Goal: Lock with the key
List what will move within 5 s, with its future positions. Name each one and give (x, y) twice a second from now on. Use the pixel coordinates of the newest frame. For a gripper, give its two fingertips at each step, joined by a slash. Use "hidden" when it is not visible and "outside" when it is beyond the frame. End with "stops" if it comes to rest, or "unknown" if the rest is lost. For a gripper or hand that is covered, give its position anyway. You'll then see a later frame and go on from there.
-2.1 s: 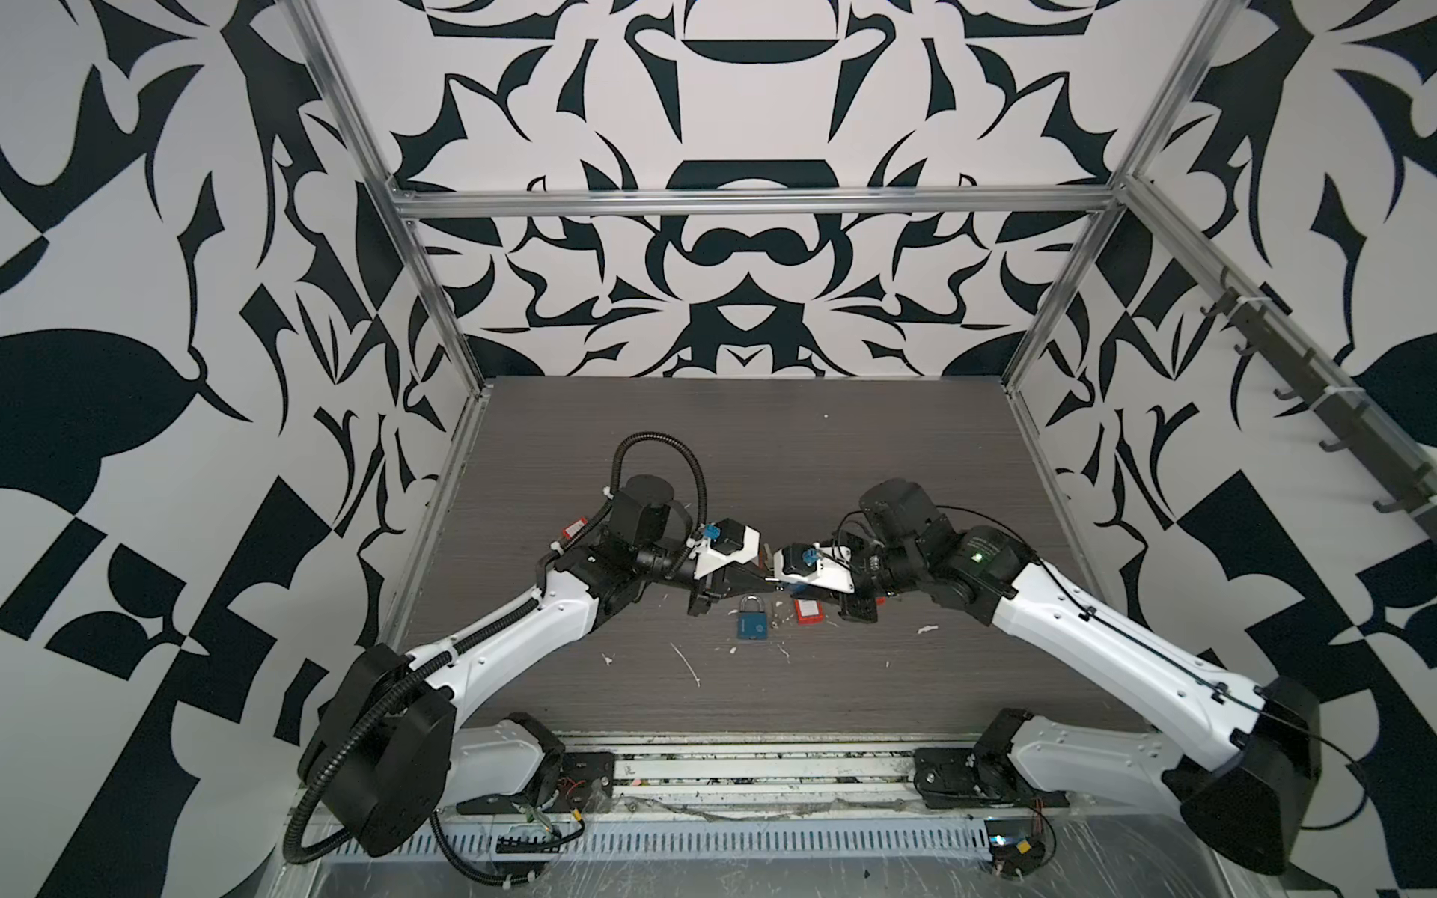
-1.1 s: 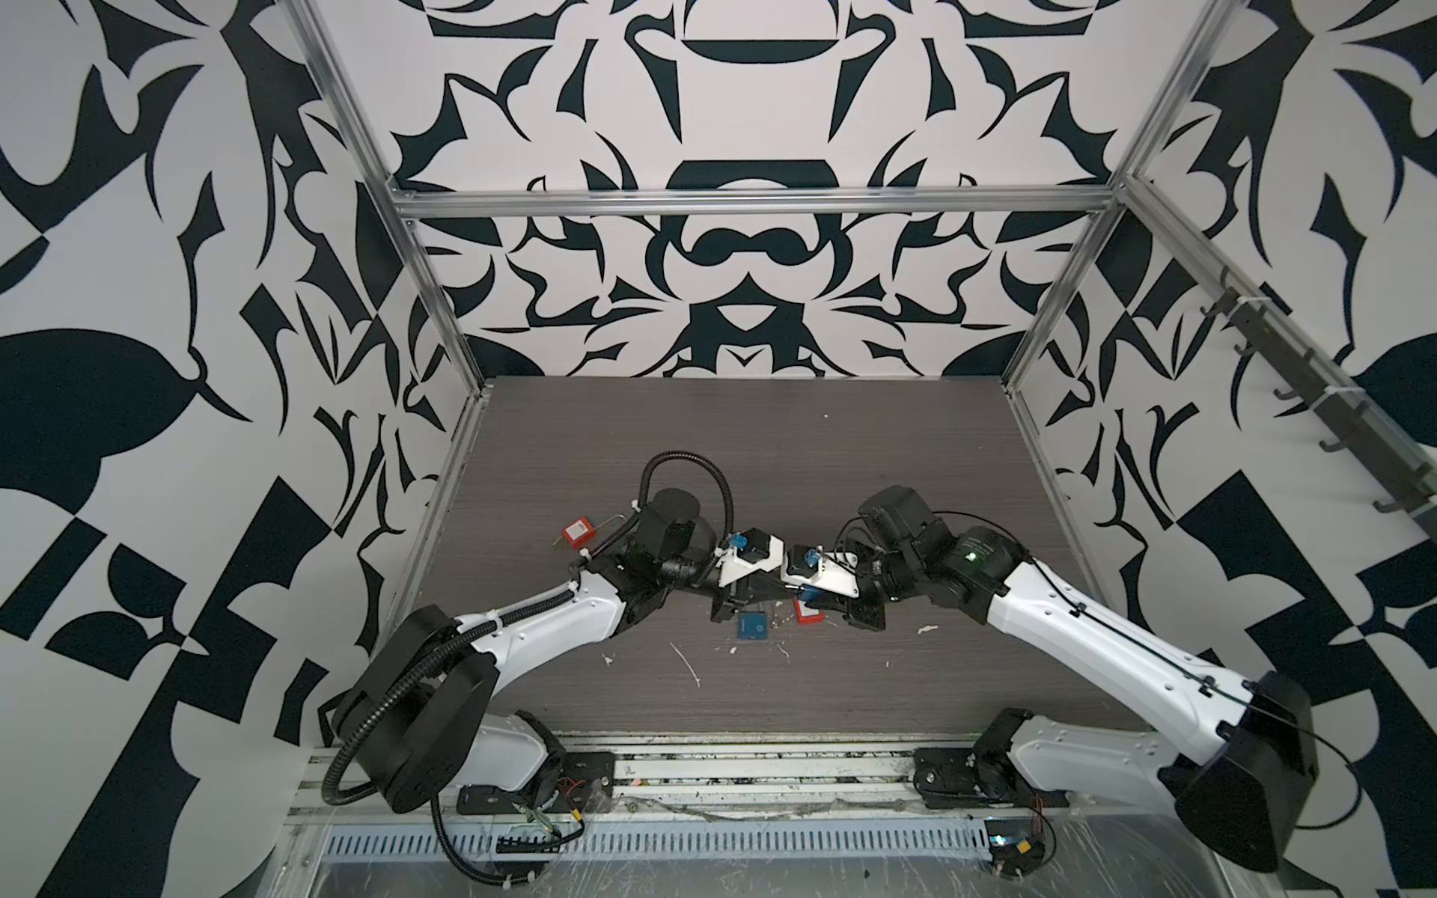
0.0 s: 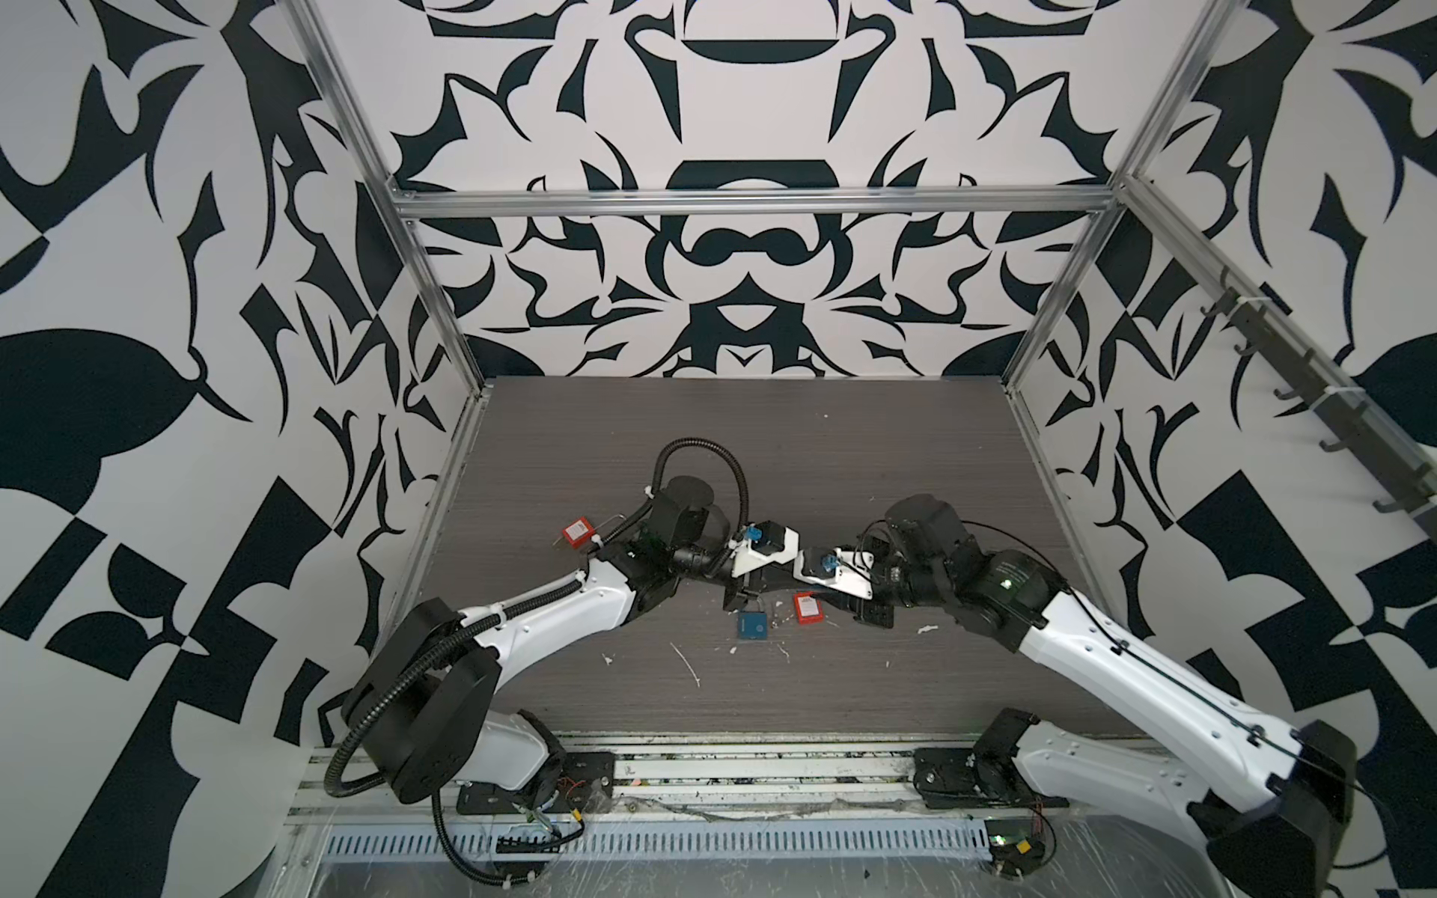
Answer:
blue padlock: (813, 584) (811, 581) (811, 581) (813, 581) (823, 574) (831, 557) (823, 549) (805, 552) (797, 561) stops
robot's left gripper: (809, 579)/(808, 582) (800, 580)/(800, 584) (799, 581)/(799, 584) (799, 579)/(799, 583) (803, 573)/(803, 576) (815, 550)/(814, 553) (810, 536)/(809, 539) (796, 538)/(795, 541) (793, 553)/(793, 555) stops
robot's right gripper: (813, 595)/(815, 570) (845, 603)/(846, 586) (838, 591)/(839, 579) (835, 588)/(835, 581) (840, 583)/(840, 583) (866, 599)/(867, 598) (879, 586)/(879, 585) (882, 584)/(883, 584) (880, 584)/(880, 584) stops

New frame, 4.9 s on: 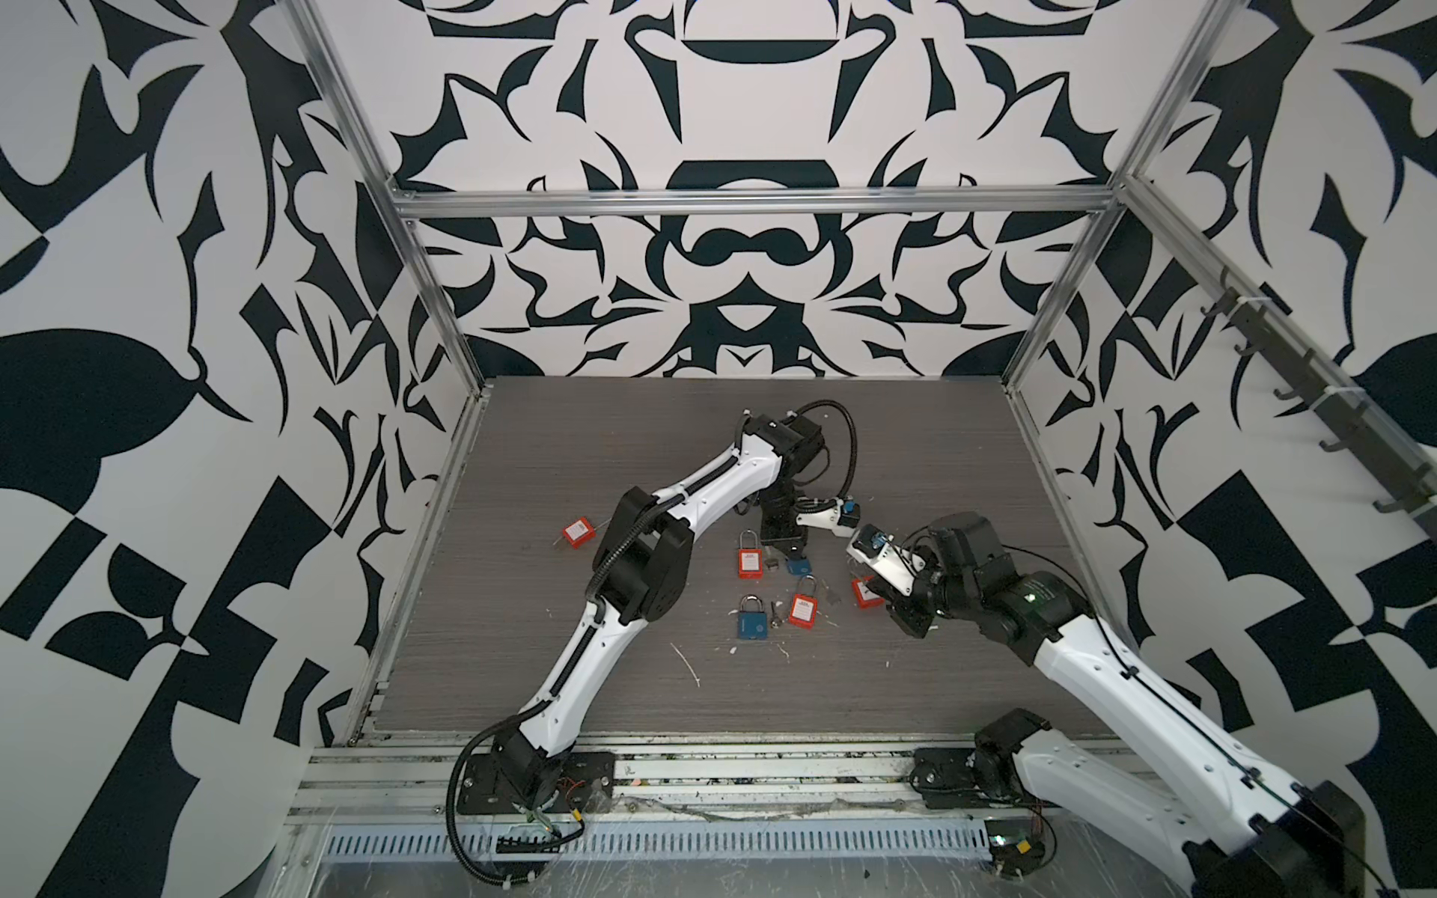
robot's left gripper: (796, 556)/(796, 558) (797, 540)/(796, 549) (797, 519)/(798, 532) (771, 462)/(782, 480) (743, 487)/(759, 497) (731, 498)/(749, 505) (724, 505)/(742, 513) (721, 502)/(740, 509) (694, 493)/(719, 501) (589, 478)/(626, 476) (550, 513)/(598, 502)
robot's right gripper: (870, 586)/(870, 586) (865, 585)/(866, 585) (862, 581)/(862, 581) (852, 569)/(853, 569) (822, 541)/(822, 541) (816, 553)/(816, 553) (801, 535)/(802, 535) (807, 547)/(807, 547) (809, 554)/(827, 551) (808, 535)/(839, 529) (818, 545)/(850, 539)

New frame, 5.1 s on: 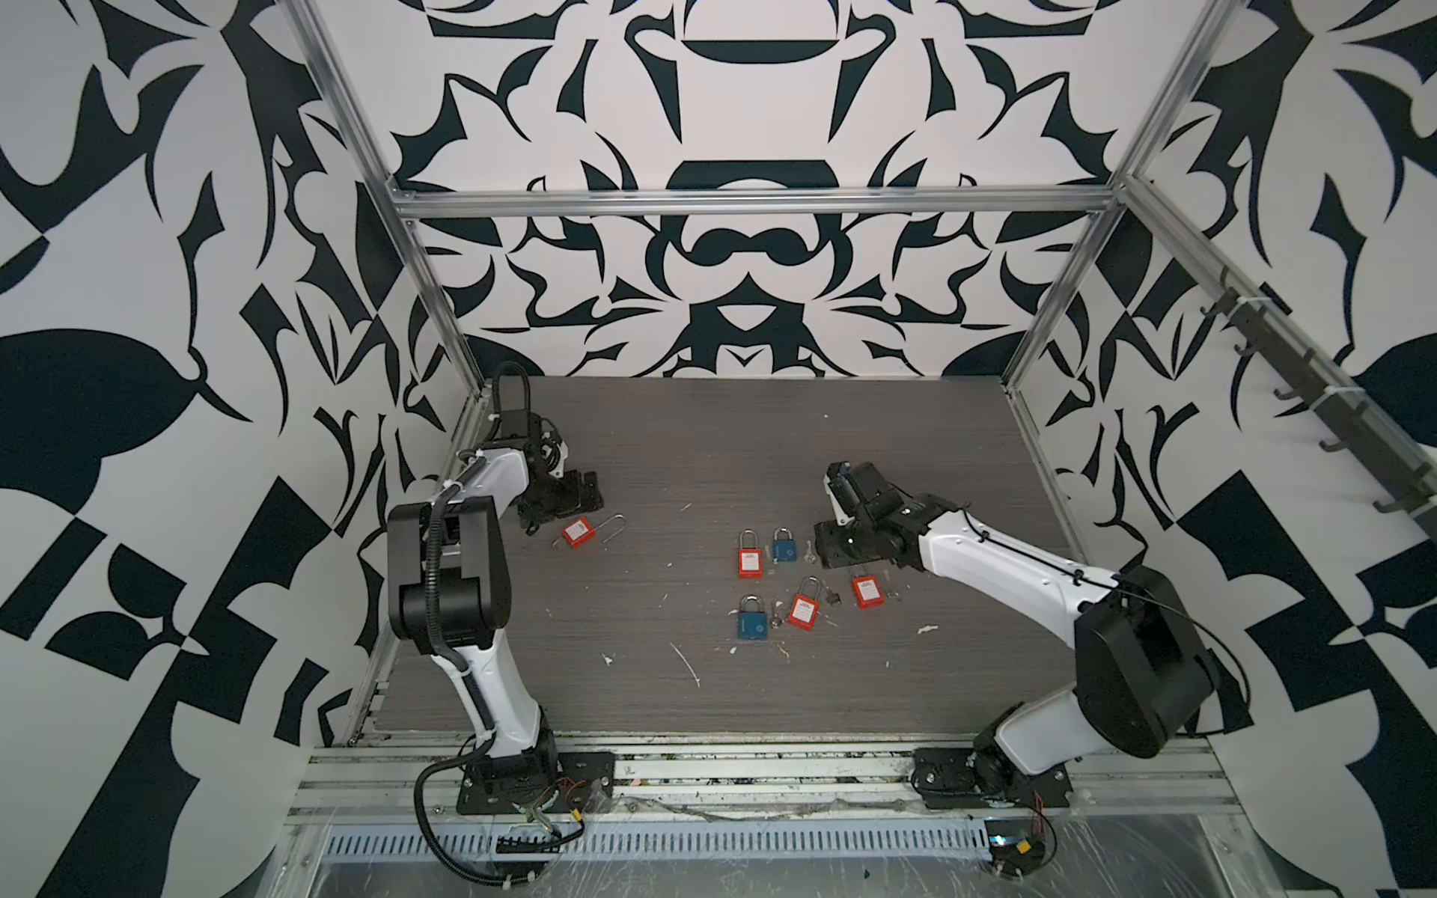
red padlock with long shackle: (579, 532) (592, 542) (634, 554) (674, 554) (683, 546) (681, 546) (680, 546) (724, 531) (783, 535) (800, 560) (802, 563)
robot's left gripper: (554, 515)/(600, 504) (581, 534)/(623, 523) (623, 552)/(662, 541) (671, 554)/(706, 541) (624, 475)/(667, 471) (588, 470)/(641, 468) (581, 477)/(635, 474) (610, 472)/(646, 479) (716, 508)/(726, 539) (754, 529)/(756, 548) (760, 534)/(761, 555)
robot's right gripper: (819, 547)/(850, 541) (819, 550)/(850, 544) (818, 550)/(848, 544) (793, 555)/(819, 546) (720, 568)/(738, 549) (678, 557)/(693, 534) (677, 558)/(686, 541) (706, 548)/(712, 527) (790, 560)/(792, 535) (807, 580)/(809, 553) (808, 580)/(810, 553)

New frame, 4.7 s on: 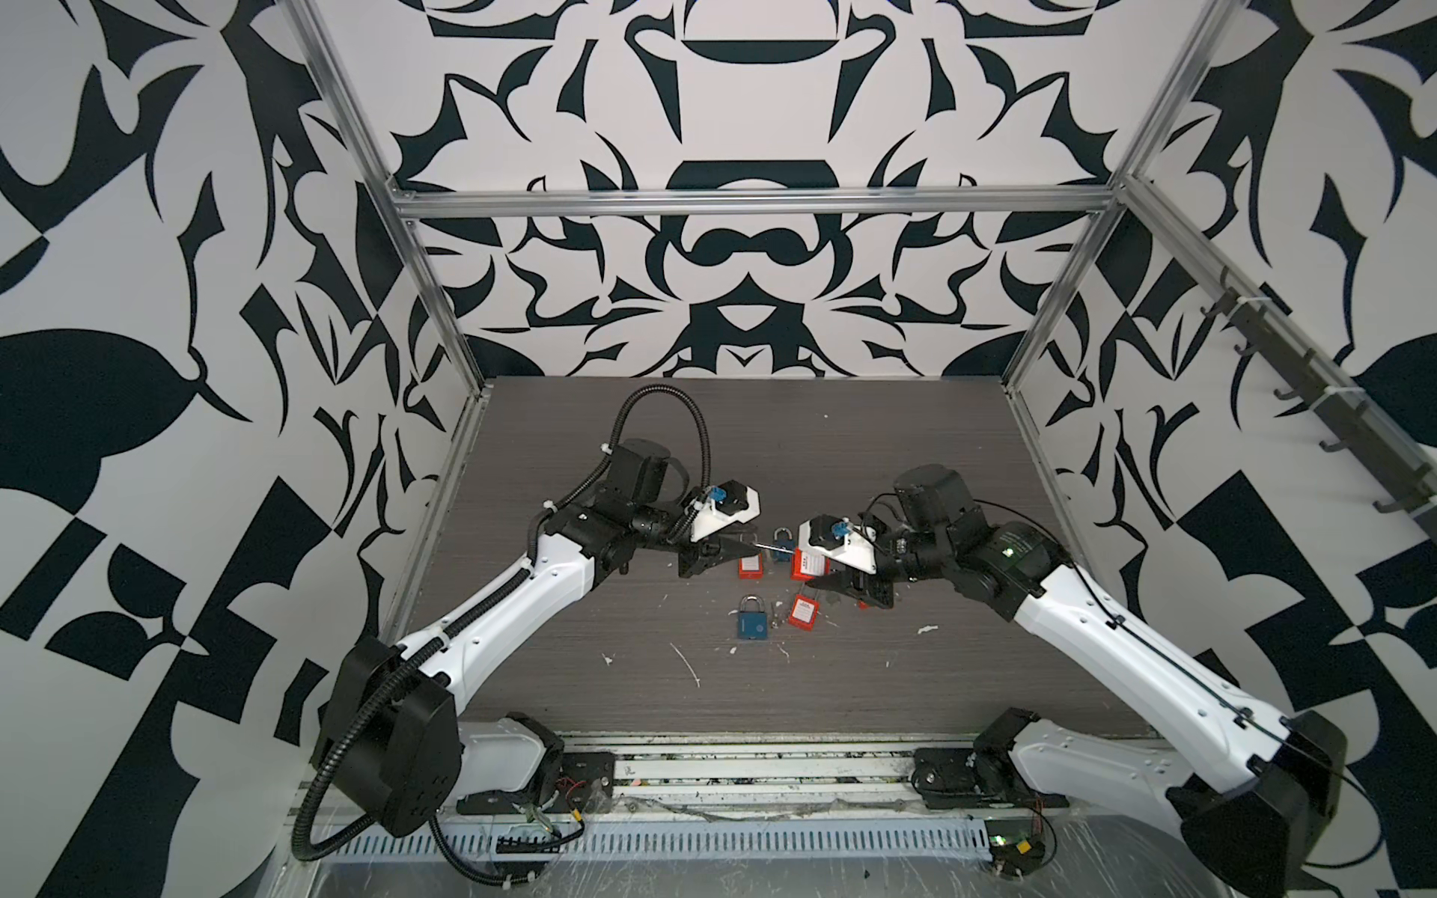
red padlock with long shackle: (802, 563) (803, 562) (809, 565) (818, 573) (825, 581) (829, 589) (833, 597) (832, 594) stops
robot's left gripper: (758, 532)/(760, 552) (762, 545)/(762, 550) (767, 554)/(768, 555) (779, 573)/(779, 574) (786, 580)/(786, 581) (799, 588)/(799, 590) (809, 597)/(809, 598) (808, 590)/(808, 592) (799, 581)/(799, 582) stops
robot's right gripper: (808, 581)/(809, 554) (809, 579)/(810, 552) (813, 587)/(816, 543) (829, 586)/(830, 565) (831, 594)/(831, 580) (841, 602)/(841, 589) (840, 611)/(840, 598) (835, 607)/(836, 586) (861, 599)/(863, 569) (859, 606)/(861, 588) (857, 594)/(861, 573)

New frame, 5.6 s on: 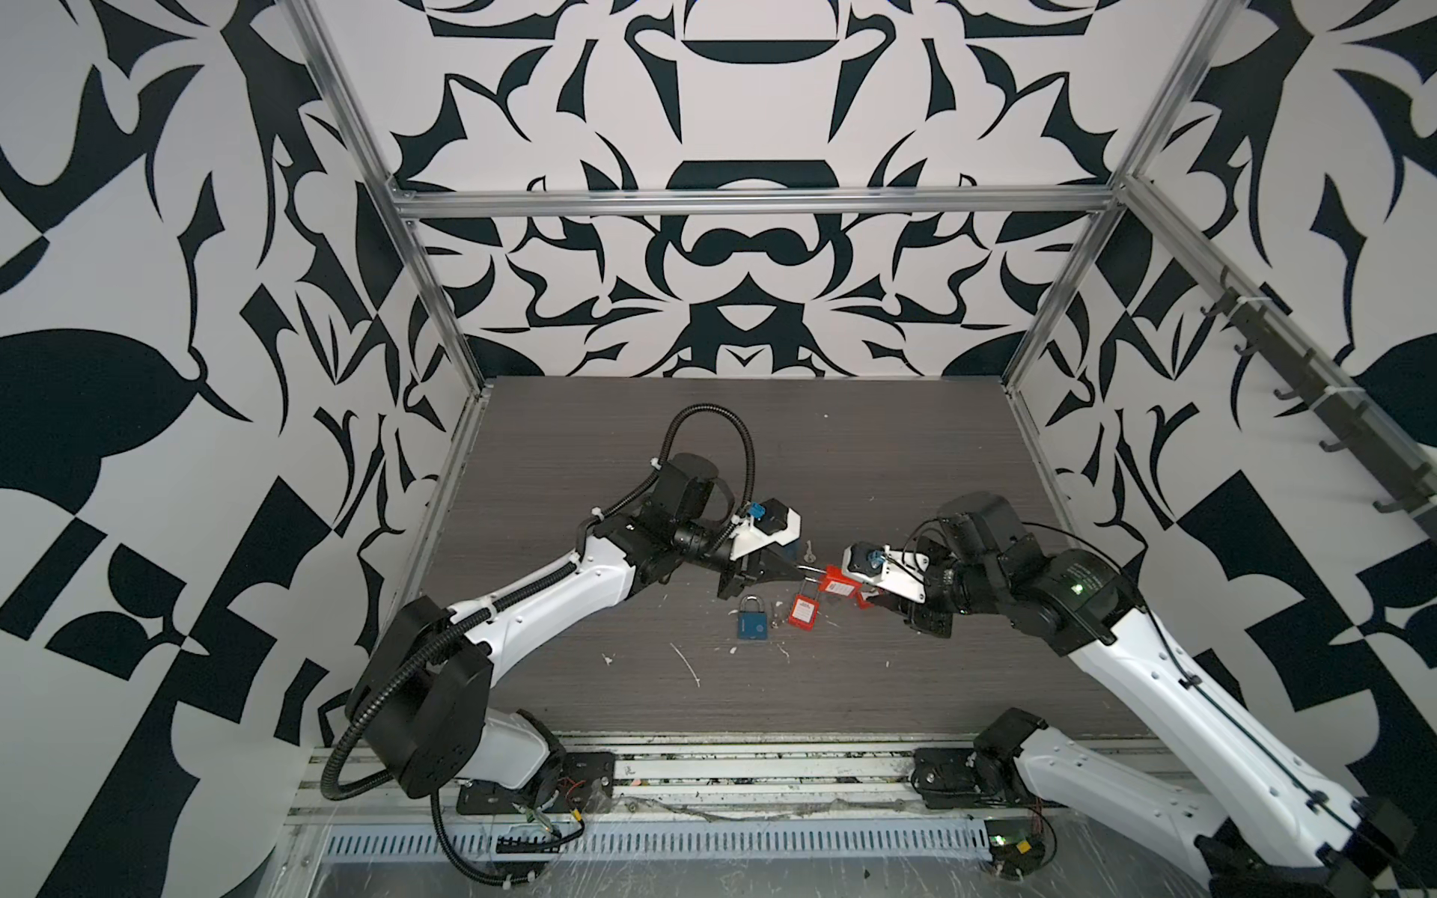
robot's right gripper: (869, 599)/(872, 577) (861, 596)/(861, 592) (854, 612)/(856, 581) (843, 603)/(844, 590) (833, 592)/(835, 578) (829, 587)/(832, 574) (829, 587)/(831, 574) (852, 606)/(857, 582) (854, 597)/(856, 587) (850, 592)/(850, 591) (847, 582)/(848, 581)

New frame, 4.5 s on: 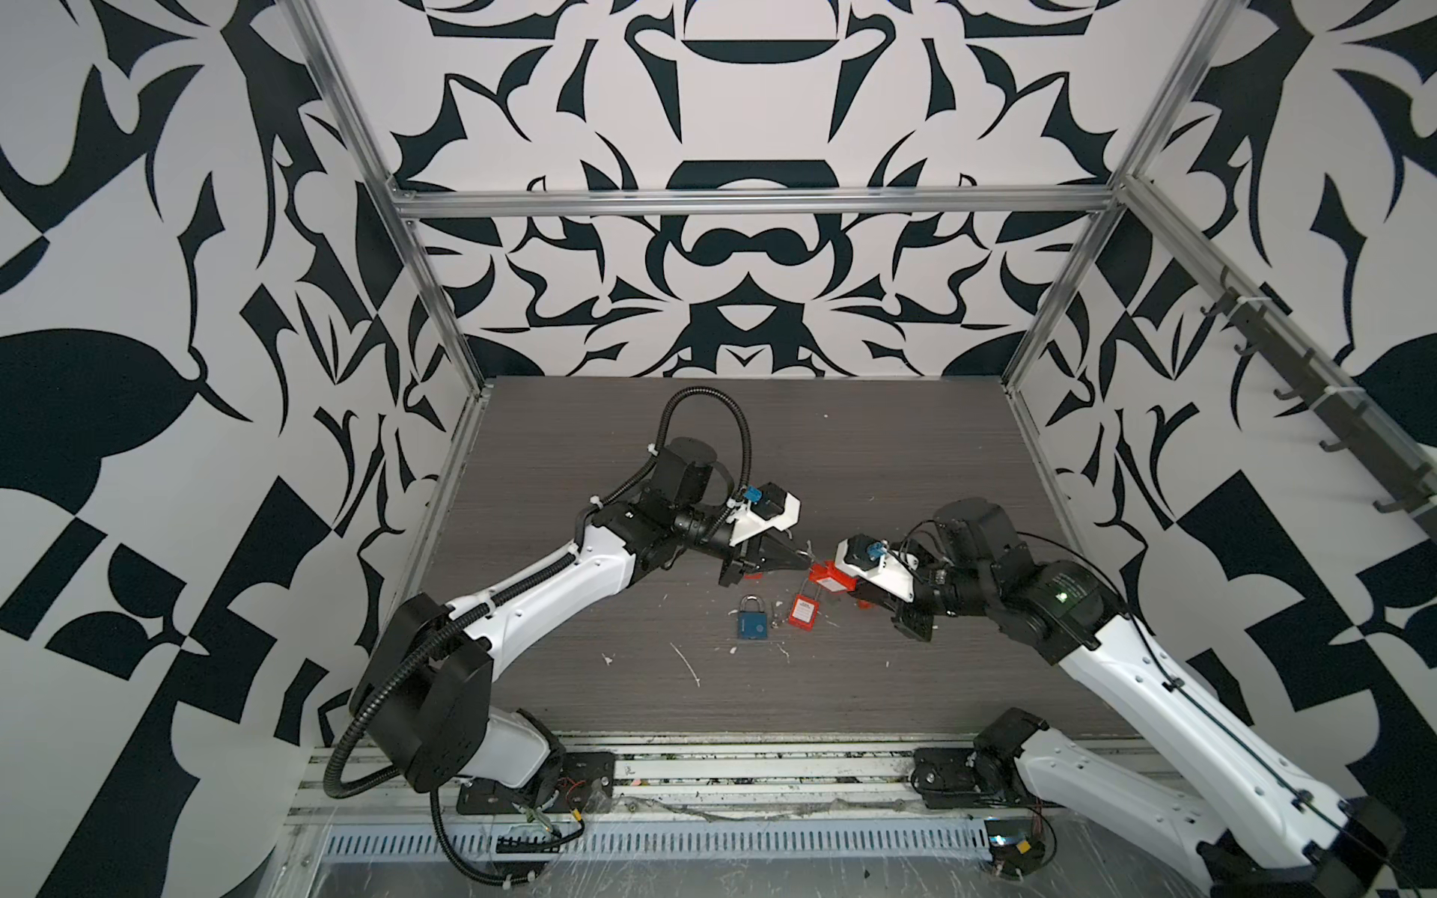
red padlock with long shackle: (829, 577) (826, 566) (826, 568) (836, 555) (837, 558) (826, 570) (823, 557) (824, 555) (820, 519) (834, 523) (835, 538)
robot's left gripper: (808, 560)/(808, 562) (806, 550)/(806, 552) (806, 551)/(805, 553) (814, 539)/(814, 541) (819, 540)/(819, 541) (804, 553)/(803, 555) (799, 541)/(799, 543) (805, 535)/(805, 537) (791, 510)/(791, 512) (823, 502)/(823, 503) (824, 527)/(824, 528)
robot's right gripper: (850, 592)/(850, 591) (848, 581)/(848, 580) (849, 582)/(849, 581) (859, 570)/(859, 569) (861, 577)/(861, 576) (847, 590)/(847, 589) (855, 574)/(855, 573) (858, 577)/(859, 576) (872, 591)/(872, 590) (901, 553)/(901, 553) (888, 549)/(889, 549)

